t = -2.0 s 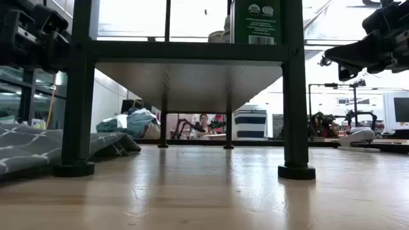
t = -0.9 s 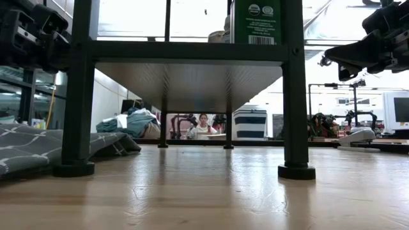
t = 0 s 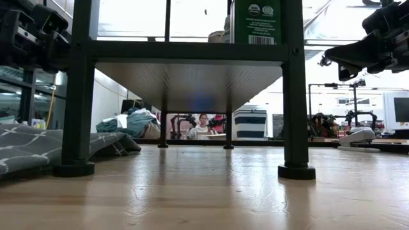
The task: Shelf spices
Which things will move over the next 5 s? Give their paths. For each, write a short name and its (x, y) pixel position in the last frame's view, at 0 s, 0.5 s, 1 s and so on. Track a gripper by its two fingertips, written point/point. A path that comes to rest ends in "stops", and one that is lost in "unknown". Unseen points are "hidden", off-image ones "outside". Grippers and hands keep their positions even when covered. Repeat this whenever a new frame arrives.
robot's left gripper: (102, 54)/(102, 54) (102, 54)/(102, 54) (103, 54)/(102, 54) outside outside outside outside outside outside outside outside
robot's right gripper: (326, 54)/(326, 54) (326, 54)/(326, 54) (326, 54)/(326, 54) (326, 54)/(326, 54) (326, 54)/(326, 54) (328, 10)/(328, 10) outside (304, 15)/(304, 15) (324, 27)/(324, 27) stops

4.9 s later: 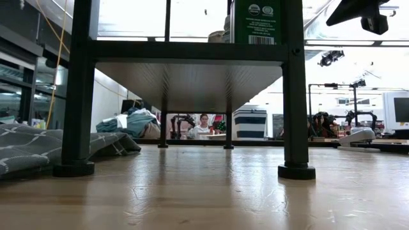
black-framed shelf rack: (190, 57) (180, 62) (170, 66) (160, 71) (157, 72) (157, 72) (157, 71) (158, 71) (160, 71) (166, 70) (167, 70)
green spice tin: (256, 20) (242, 30) (227, 39) (194, 51) (184, 53) (184, 52) (183, 52) (182, 51) (176, 49) (162, 46) (135, 43)
white-lidded bagel seasoning jar: (240, 43) hidden hidden (203, 63) (202, 63) (202, 63) (202, 62) (202, 61) (201, 59) (196, 56) (181, 53)
tan spice jar: (221, 57) hidden hidden (206, 72) (206, 72) (206, 72) (206, 71) (207, 70) (209, 68) (211, 66) (205, 63)
orange taco mix packet: hidden hidden (238, 78) (231, 81) (229, 81) (229, 81) (230, 80) (231, 80) (234, 77) (242, 73) (240, 68)
grey checked cloth: (56, 148) (53, 147) (49, 146) (44, 142) (43, 141) stops
robot's right gripper: (326, 25)/(326, 25) (326, 25)/(326, 25) (325, 26)/(325, 26) (317, 20)/(317, 20) (261, 32)/(261, 32) (246, 60)/(246, 60) (230, 46)/(230, 46) (230, 44)/(230, 44) (245, 38)/(245, 38) (258, 12)/(258, 12) outside

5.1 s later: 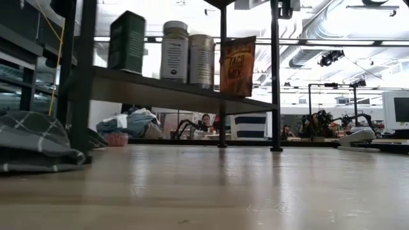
black-framed shelf rack: (166, 70) (159, 70) (164, 71) (176, 71) (178, 72) (178, 72) (179, 72) (182, 72) (185, 72) stops
green spice tin: (127, 43) (88, 48) (80, 52) (87, 55) (89, 56) (89, 56) (90, 55) (93, 55) (95, 54) (96, 55) (97, 58)
white-lidded bagel seasoning jar: (174, 53) (144, 53) (137, 53) (142, 53) (142, 53) (142, 53) (144, 53) (147, 52) (150, 52) (150, 53) (149, 55)
tan spice jar: (201, 63) (179, 60) (177, 57) (183, 55) (185, 54) (185, 54) (186, 54) (189, 54) stops
orange taco mix packet: (237, 67) (220, 60) (218, 54) (223, 49) (224, 48) (224, 48) (225, 48) (229, 47) (233, 47) (231, 48) (227, 50)
grey checked cloth: (40, 141) (34, 137) (34, 135) (35, 135) stops
robot's left gripper: outside outside (133, 5)/(133, 5) (149, 21)/(149, 21) (130, 23)/(130, 23) (89, 35)/(89, 35) (6, 35)/(6, 35) (34, 8)/(34, 8) outside (85, 6)/(85, 6) (89, 22)/(89, 22)

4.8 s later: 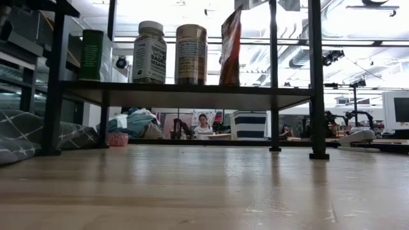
green spice tin: (96, 56) (98, 62) (100, 66) (100, 66) (100, 67) (108, 68) (120, 69) stops
white-lidded bagel seasoning jar: (150, 54) (147, 58) (146, 61) (146, 61) (146, 62) (153, 65) (164, 68) stops
tan spice jar: (191, 55) (187, 58) (184, 61) (184, 61) (184, 61) (189, 66) (197, 70) stops
orange taco mix packet: (230, 49) (223, 51) (217, 53) (217, 53) (217, 54) (223, 60) (231, 66) stops
robot's left gripper: (84, 14)/(84, 14) (92, 9)/(92, 9) outside outside outside outside outside outside outside outside outside
robot's right gripper: outside outside outside outside (303, 21)/(303, 21) (295, 36)/(295, 36) (304, 50)/(304, 50) (297, 1)/(297, 1) (314, 24)/(314, 24) (278, 14)/(293, 22) (253, 15)/(276, 28)

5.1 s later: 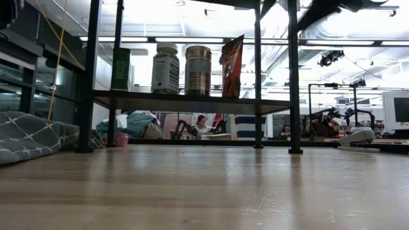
orange taco mix packet: (232, 67) (232, 67) (232, 67) (228, 66) (247, 47) (321, 43) (376, 88) (359, 105) (355, 133) (358, 154) (358, 154)
robot's right gripper: (262, 23)/(288, 40) (232, 45)/(256, 62) (229, 46)/(251, 58) (223, 55)/(236, 62) (240, 15)/(240, 15) (331, 15)/(331, 15) (346, 57)/(346, 57) (336, 52)/(336, 52) (341, 70)/(349, 74) (364, 39)/(369, 54) (201, 5)/(209, 20)

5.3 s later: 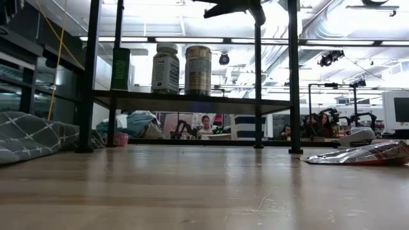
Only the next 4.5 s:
tan spice jar: (198, 71) (198, 71) (198, 71) (198, 71) (198, 71) (199, 72) (203, 66) (211, 55) (219, 45) (259, 43)
robot's left gripper: outside outside (6, 33)/outside (13, 39)/outside (13, 39)/outside (10, 40)/outside (11, 40)/outside (14, 41)/outside (15, 42)/outside (19, 46)/outside
robot's right gripper: (195, 1)/(204, 15) (191, 33)/(205, 44) (192, 33)/(206, 42) (192, 27)/(205, 38) (186, 28)/(200, 43) (182, 26)/(202, 46) (187, 37)/(206, 52) (182, 56)/(203, 68) (190, 44)/(203, 54) (252, 7)/(265, 28)

